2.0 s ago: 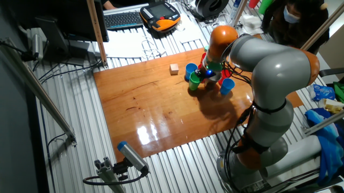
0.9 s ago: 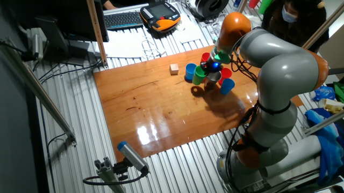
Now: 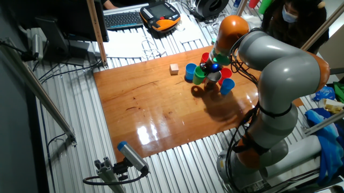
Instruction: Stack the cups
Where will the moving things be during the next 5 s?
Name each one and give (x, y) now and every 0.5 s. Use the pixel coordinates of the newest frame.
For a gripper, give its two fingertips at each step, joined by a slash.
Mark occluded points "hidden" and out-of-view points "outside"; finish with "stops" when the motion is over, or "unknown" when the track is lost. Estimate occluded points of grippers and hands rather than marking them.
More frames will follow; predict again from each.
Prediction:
green plastic cup: (199, 75) (199, 75) (201, 68) (199, 64) (198, 63) (196, 65) (193, 67) stops
gripper: (204, 74)/(205, 74) (204, 73)/(205, 74) (206, 67)/(207, 67) (204, 64)/(205, 64) (203, 63)/(203, 64) (199, 66)/(200, 66) (197, 67)/(198, 68) (197, 67)/(198, 68) (196, 67)/(199, 68) (198, 63)/(202, 65) (202, 59)/(206, 61)

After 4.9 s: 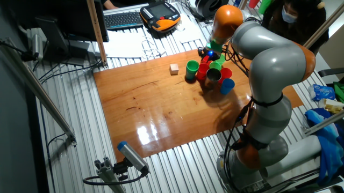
gripper: (201, 60)/(205, 61) (206, 56)/(211, 58) (209, 58)/(213, 58) (210, 58)/(211, 59) (210, 58)/(210, 58) (210, 58)/(210, 58) (211, 58)/(211, 58) (218, 62)/(220, 63) (220, 66)/(223, 67) (221, 67)/(221, 67) (223, 68)/(224, 68)

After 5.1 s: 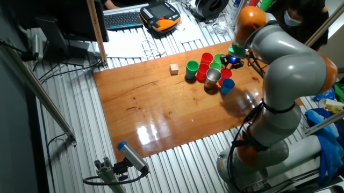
gripper: (224, 68)/(226, 69) (227, 69)/(231, 71) (228, 71)/(232, 73) (230, 71)/(234, 74) (230, 71)/(233, 74) (230, 70)/(233, 74) (229, 69)/(232, 76) (228, 72)/(230, 79) (226, 73)/(229, 80) stops

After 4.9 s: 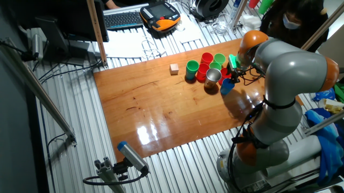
blue plastic cup: (227, 86) (227, 86) (228, 86) (230, 85) (232, 80) (234, 75) (234, 71) (233, 66) (232, 63) stops
red plastic cup: (225, 76) (225, 76) (225, 76) (225, 76) (227, 71) (229, 65) (229, 61) (229, 57) (229, 53) stops
gripper: (226, 75)/(228, 82) (225, 76)/(227, 83) (225, 77)/(227, 82) (226, 79)/(227, 81) (227, 77)/(228, 78) (229, 71)/(229, 72) (233, 66)/(234, 66) (232, 60)/(232, 61) (230, 57)/(230, 58) stops

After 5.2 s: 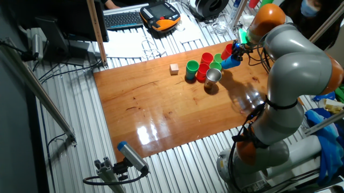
blue plastic cup: (231, 62) (230, 60) (227, 59) (224, 60) (223, 61) (222, 62) stops
red plastic cup: (227, 52) (227, 50) (225, 50) (222, 51) (221, 52) (220, 53) (221, 54) stops
gripper: (229, 56)/(229, 57) (228, 55)/(228, 56) (225, 54)/(225, 55) (223, 55)/(223, 56) (221, 56)/(221, 57) stops

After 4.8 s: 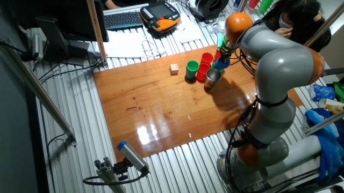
blue plastic cup: (221, 63) (221, 64) (216, 69) stops

